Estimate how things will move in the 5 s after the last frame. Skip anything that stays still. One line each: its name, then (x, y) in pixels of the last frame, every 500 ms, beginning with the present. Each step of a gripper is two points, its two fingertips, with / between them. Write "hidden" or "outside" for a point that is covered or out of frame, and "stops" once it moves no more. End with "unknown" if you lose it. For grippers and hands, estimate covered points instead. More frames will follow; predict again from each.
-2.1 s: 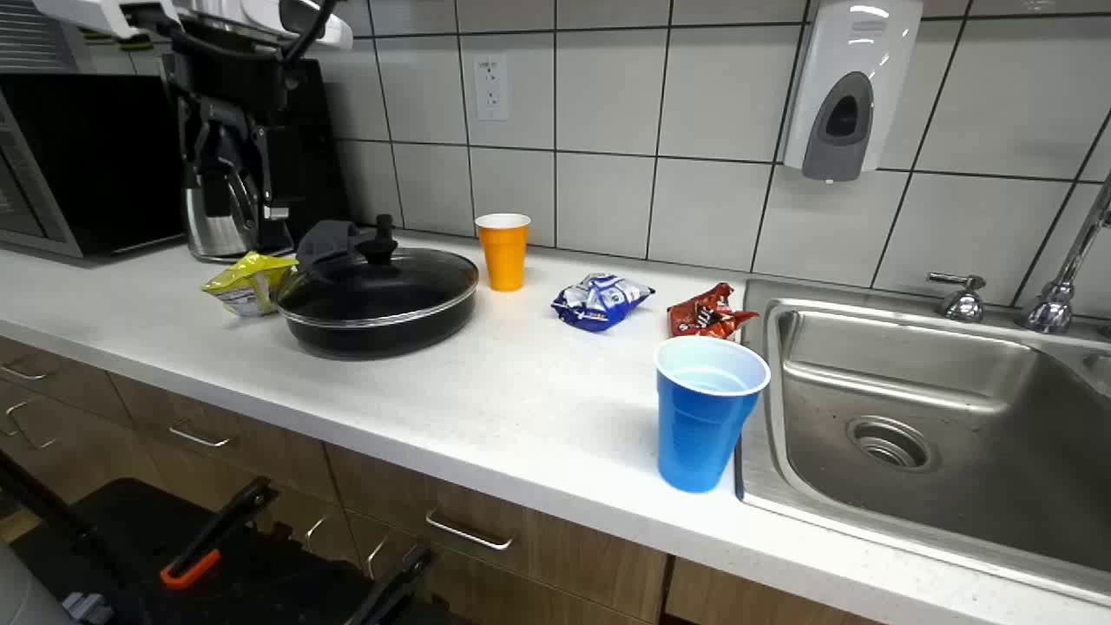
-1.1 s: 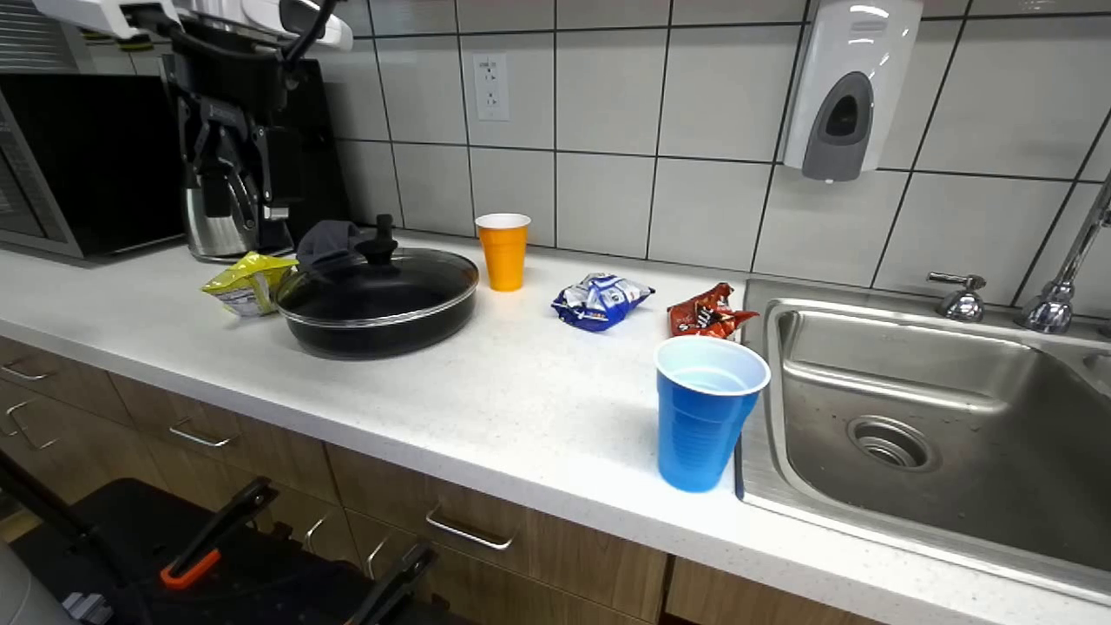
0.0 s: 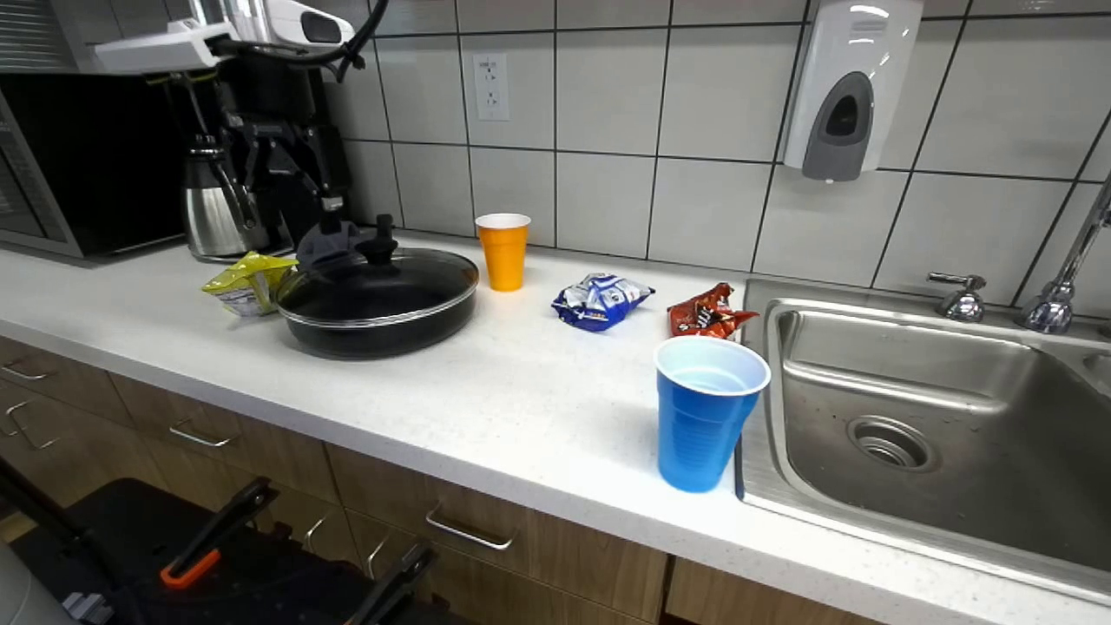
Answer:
gripper: (334, 231)/(275, 226) (382, 230)/(327, 231) (397, 233)/(345, 231) (407, 240)/(356, 237) (408, 253)/(359, 249) (408, 254)/(359, 251) (407, 254)/(357, 251) (407, 254)/(357, 251) (412, 256)/(362, 253) (410, 258)/(366, 254) (403, 259)/(371, 257)

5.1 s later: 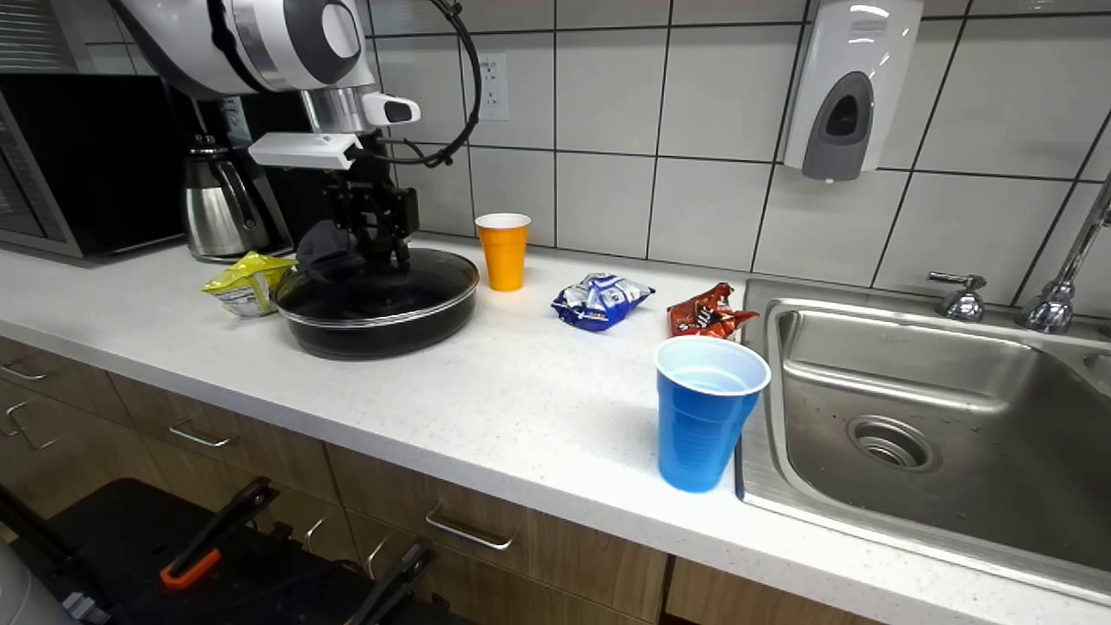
glass lid with black knob: (377, 285) (377, 281) (372, 273) (368, 269) (376, 285) (404, 301) (434, 326) (454, 349) (458, 365) (457, 381) (470, 399)
gripper: (403, 259)/(371, 257) (404, 256)/(371, 254) (400, 245)/(367, 243) (398, 236)/(364, 234) (406, 252)/(371, 249) (439, 264)/(403, 258) (475, 288)/(435, 278) (499, 309)/(457, 297) (502, 324)/(459, 311) (500, 337)/(456, 324) (508, 356)/(465, 342)

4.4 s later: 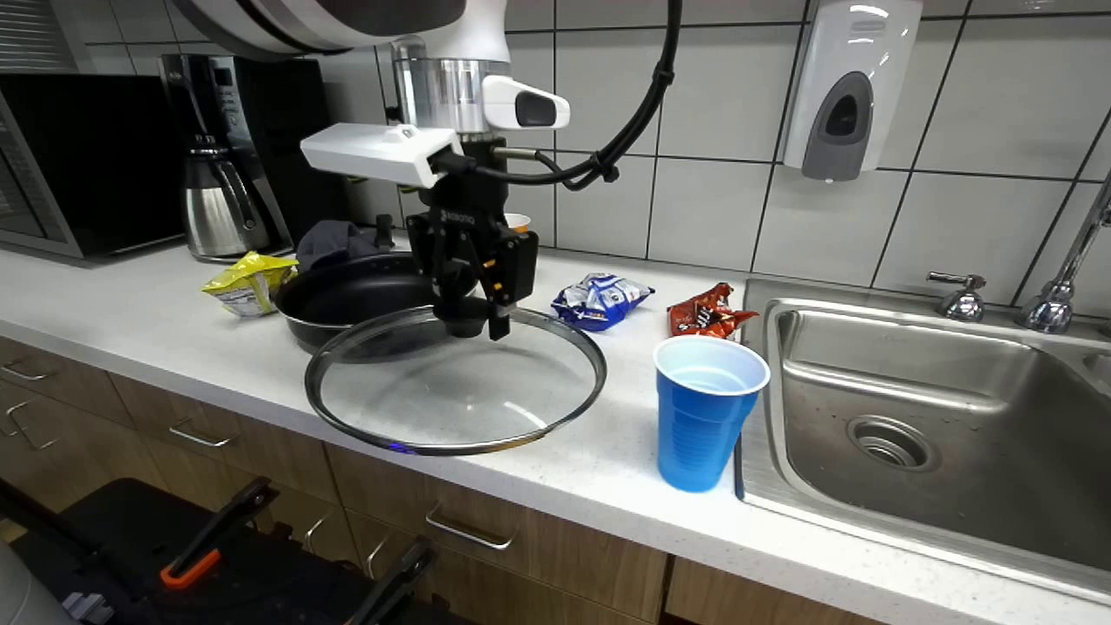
glass lid with black knob: (455, 377) (468, 396) (481, 414) (493, 423) (505, 422) (514, 420) stops
gripper: (499, 335)/(456, 321) (505, 351)/(463, 337) (520, 376)/(477, 363) (529, 382)/(486, 369) (539, 382)/(497, 369) (546, 380)/(504, 367) (560, 371)/(504, 355) (580, 342)/(516, 326) (613, 287)/(549, 277) (621, 280)/(559, 270) (622, 280)/(559, 270)

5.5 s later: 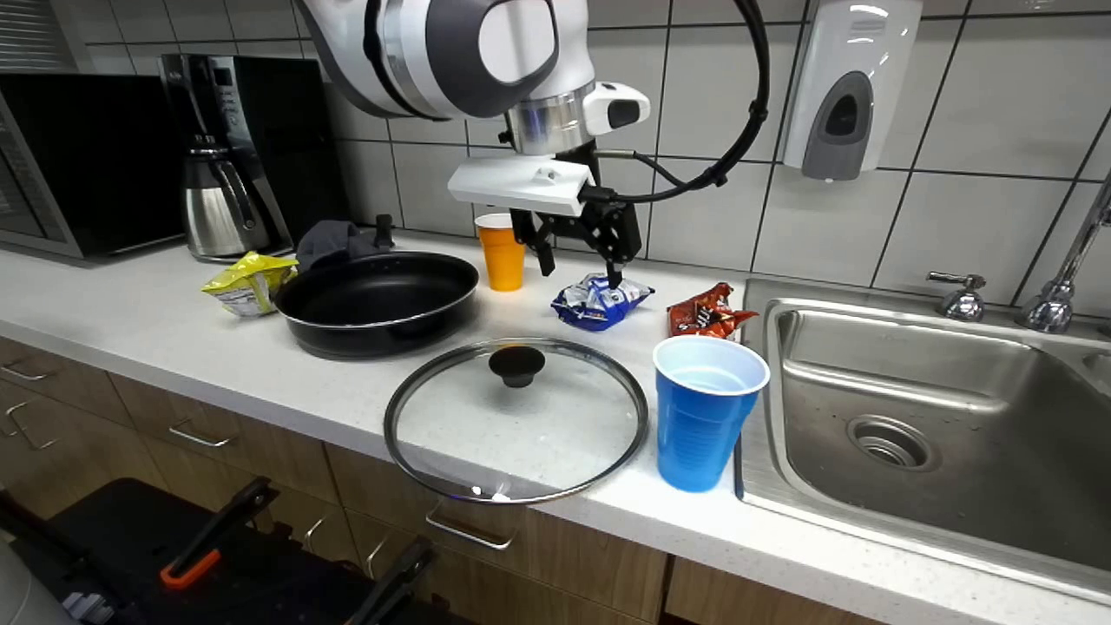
blue and white snack bag: (601, 302) (601, 302) (601, 302) (601, 302) (601, 302) (601, 302) (602, 302) (609, 302) (609, 279) (595, 248) (564, 229)
gripper: (615, 284)/(551, 275) (624, 266)/(557, 263) (634, 274)/(568, 272) (639, 281)/(576, 279) (634, 289)/(574, 285) (631, 293)/(573, 288) (617, 297)/(588, 295) (602, 298)/(601, 298) (603, 272)/(602, 272) (593, 234)/(592, 234) (555, 220)/(555, 220)

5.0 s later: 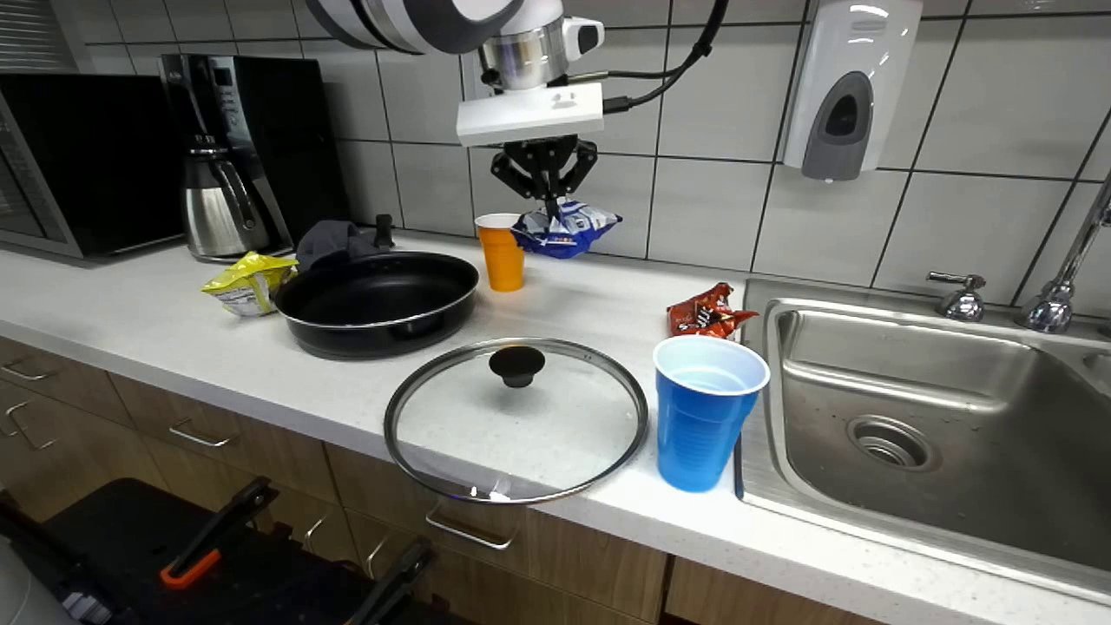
blue and white snack bag: (564, 229) (505, 229) (456, 231) (427, 243) (419, 265) (414, 280) (416, 281) (419, 282) (415, 287) stops
gripper: (555, 220)/(555, 220) (497, 219)/(497, 219) (450, 218)/(449, 218) (416, 226)/(415, 226) (409, 258)/(409, 258) (410, 270)/(409, 270) (417, 271)/(416, 271) (417, 272)/(416, 273) (437, 261)/(412, 267) (483, 231)/(428, 243) (520, 224)/(463, 239)

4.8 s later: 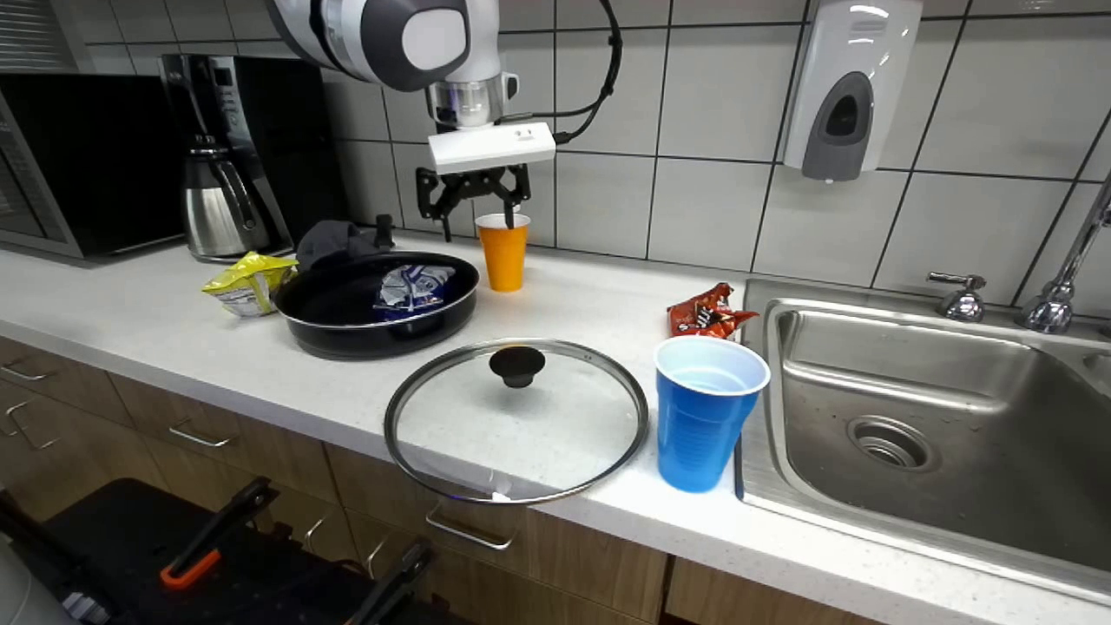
gripper: (506, 226)/(451, 239) (545, 224)/(489, 240) (605, 232)/(543, 249) (684, 248)/(612, 264) (698, 250)/(624, 266) (701, 255)/(627, 271) (723, 271)/(651, 287) (735, 287)/(666, 302) (735, 297)/(669, 312) (728, 307)/(675, 318) (709, 318)/(695, 321)

